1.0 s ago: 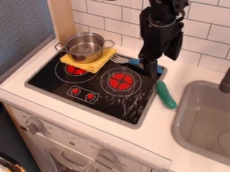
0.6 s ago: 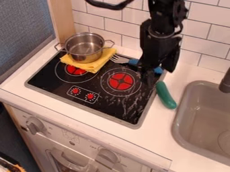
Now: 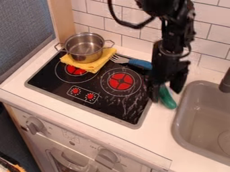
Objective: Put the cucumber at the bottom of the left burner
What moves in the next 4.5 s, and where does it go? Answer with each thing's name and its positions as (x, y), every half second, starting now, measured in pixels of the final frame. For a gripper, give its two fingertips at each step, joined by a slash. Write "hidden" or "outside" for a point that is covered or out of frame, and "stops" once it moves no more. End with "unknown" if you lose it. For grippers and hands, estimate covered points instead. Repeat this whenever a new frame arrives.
green cucumber: (165, 95) (164, 95) (153, 88) (142, 81) (131, 75) (89, 76) (67, 76) (59, 75) stops
black robot gripper: (155, 102)/(176, 93) (158, 104)/(175, 99) (147, 97)/(163, 90) (136, 90)/(151, 82) (124, 83)/(138, 74) (84, 85)/(96, 75) (63, 86)/(74, 75) (57, 85)/(68, 75) (55, 87)/(69, 75) (48, 86)/(65, 71)

